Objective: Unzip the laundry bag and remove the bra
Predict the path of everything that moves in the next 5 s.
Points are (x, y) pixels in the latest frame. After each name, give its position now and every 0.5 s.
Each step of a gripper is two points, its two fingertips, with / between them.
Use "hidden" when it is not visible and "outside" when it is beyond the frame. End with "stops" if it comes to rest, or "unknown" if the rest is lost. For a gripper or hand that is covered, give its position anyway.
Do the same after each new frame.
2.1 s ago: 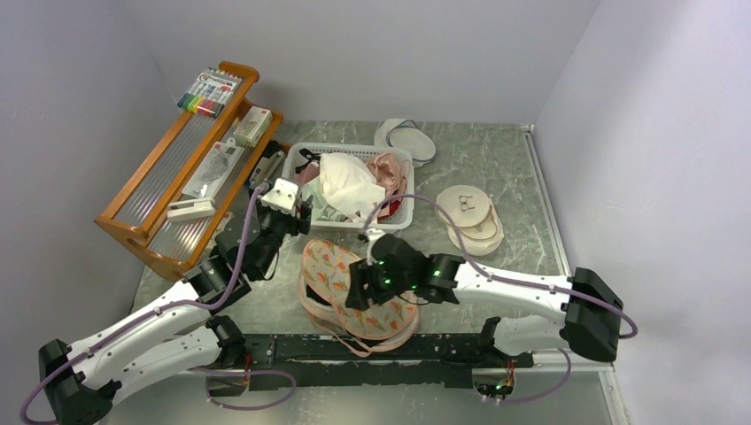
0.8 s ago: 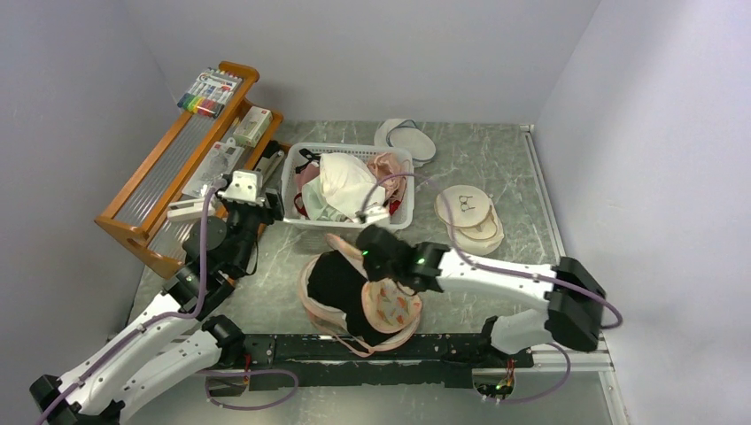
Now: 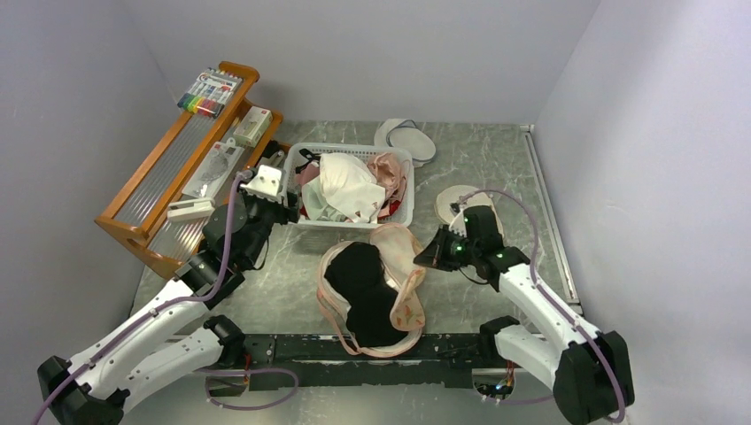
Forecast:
peach floral mesh laundry bag: (373, 290) (393, 288) (409, 289) stops
black bra: (365, 294) (376, 292) (381, 291) (381, 291) (381, 291) (381, 291) (381, 291) (382, 286) (388, 260) (380, 203) (343, 168)
robot's right gripper: (415, 260)/(416, 260) (449, 256)/(450, 257) (464, 210)/(489, 226) (411, 255)/(421, 261) (401, 256)/(407, 262) (398, 250)/(404, 256) (387, 246)/(392, 251) (388, 247)/(388, 248) (399, 229)/(400, 229) (402, 171)/(402, 171) (340, 123)/(341, 124)

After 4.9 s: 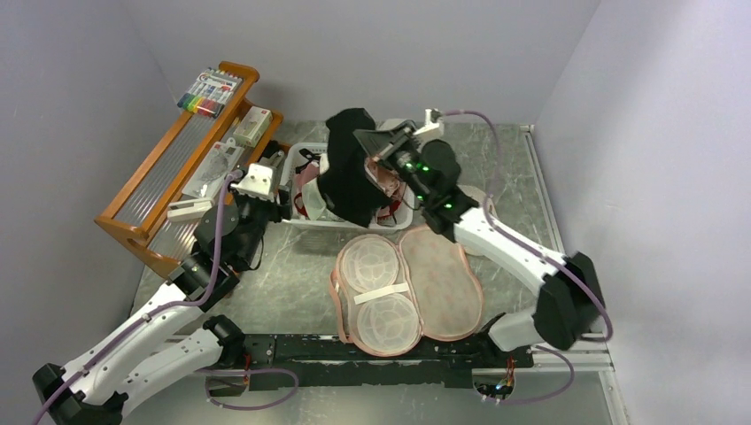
peach floral mesh laundry bag: (407, 290) (407, 290) (407, 290) (407, 290) (407, 290) (407, 290) (407, 290) (407, 290) (408, 288) (405, 284) (392, 292)
black bra: (351, 171) (315, 156) (331, 177) (335, 183) stops
robot's right gripper: (356, 132)/(357, 133) (325, 120)/(326, 121) (365, 161)/(366, 162) (375, 191)/(376, 191) (370, 201)/(372, 204) (380, 211)/(404, 216) (450, 227)/(477, 242) (461, 251)/(472, 260) (459, 253)/(459, 254) (442, 227)/(443, 228) (392, 256)/(393, 256)

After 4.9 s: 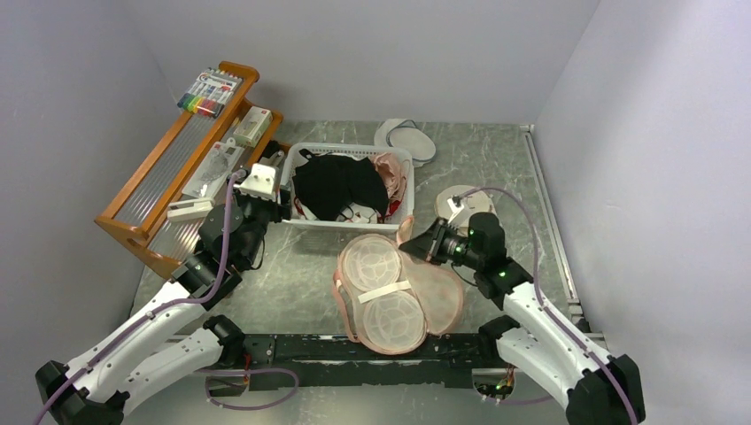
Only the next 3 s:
peach floral mesh laundry bag: (395, 291) (380, 296) stops
robot's right gripper: (401, 246)/(401, 247) (357, 268)/(357, 268) (344, 266)/(345, 266) (342, 279)/(345, 278) (361, 255)/(385, 247) (433, 198)/(465, 202) (464, 171)/(505, 168)

